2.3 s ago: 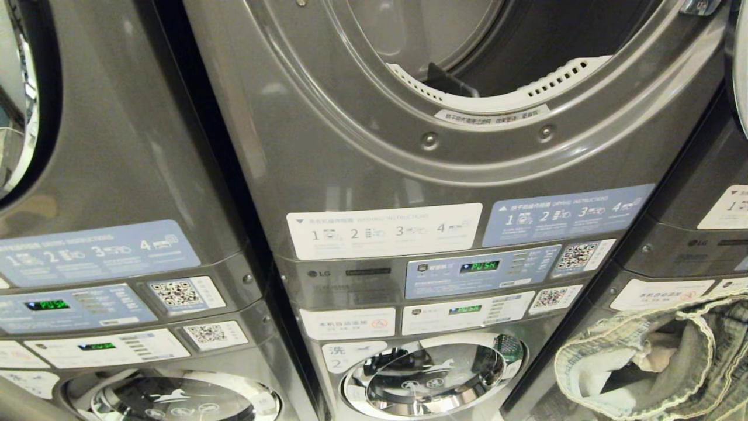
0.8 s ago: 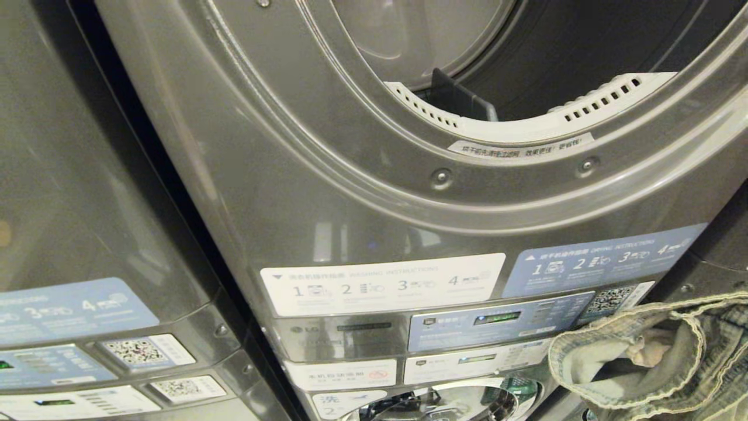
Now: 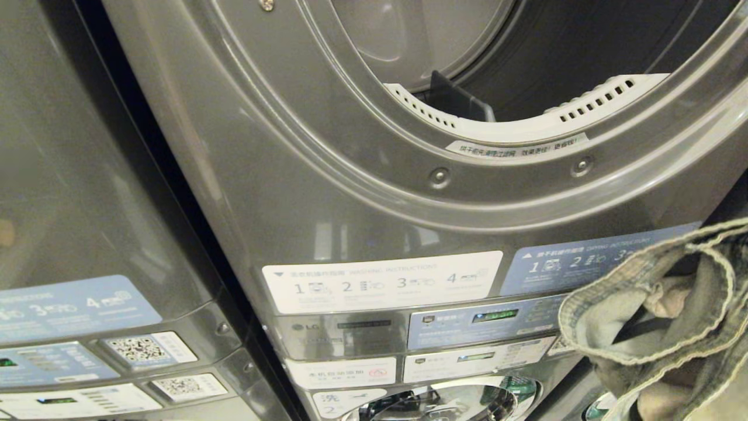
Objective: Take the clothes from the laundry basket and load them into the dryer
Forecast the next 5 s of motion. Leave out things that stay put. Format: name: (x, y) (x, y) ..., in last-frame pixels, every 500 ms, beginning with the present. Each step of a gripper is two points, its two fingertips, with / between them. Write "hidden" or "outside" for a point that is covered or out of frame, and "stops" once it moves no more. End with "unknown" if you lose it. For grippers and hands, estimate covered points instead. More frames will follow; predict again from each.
faded denim shorts: (666, 333) (688, 191) (615, 155) (576, 96) (581, 83) (569, 111) (567, 119) (567, 123) (563, 129) (563, 126) (563, 122)
robot's right gripper: outside outside outside outside outside outside outside (506, 0)/outside (507, 29)/(512, 28) (512, 24)/(518, 23) (511, 3)/(517, 3)

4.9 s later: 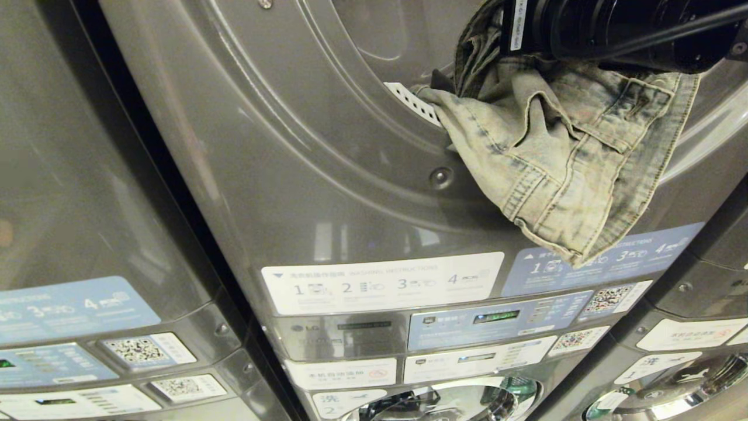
faded denim shorts: (563, 124) (558, 111) (555, 111) (551, 120) (549, 115) (549, 115) (549, 115) (547, 115) stops
robot's right gripper: (510, 8)/(516, 7) outside outside outside outside outside (673, 86)/(731, 56) outside (717, 82)/(710, 148) (559, 98)/(600, 147) (517, 104)/(525, 110)

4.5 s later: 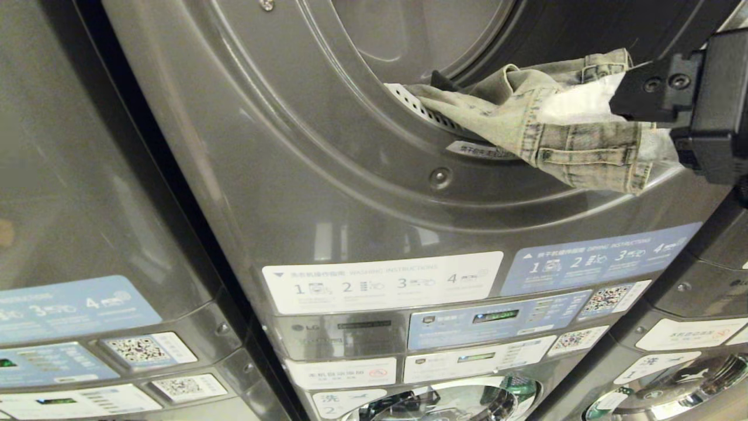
faded denim shorts: (547, 115) (541, 114) (520, 70) (471, 59) (466, 61) (472, 57) (478, 60) stops
robot's right gripper: (555, 98)/(594, 143) (516, 103)/(520, 106) outside outside outside outside (511, 31)/(583, 54) (549, 3)/(612, 63) (579, 10)/(613, 72) (568, 223)/(570, 222) (599, 317)/(601, 315)

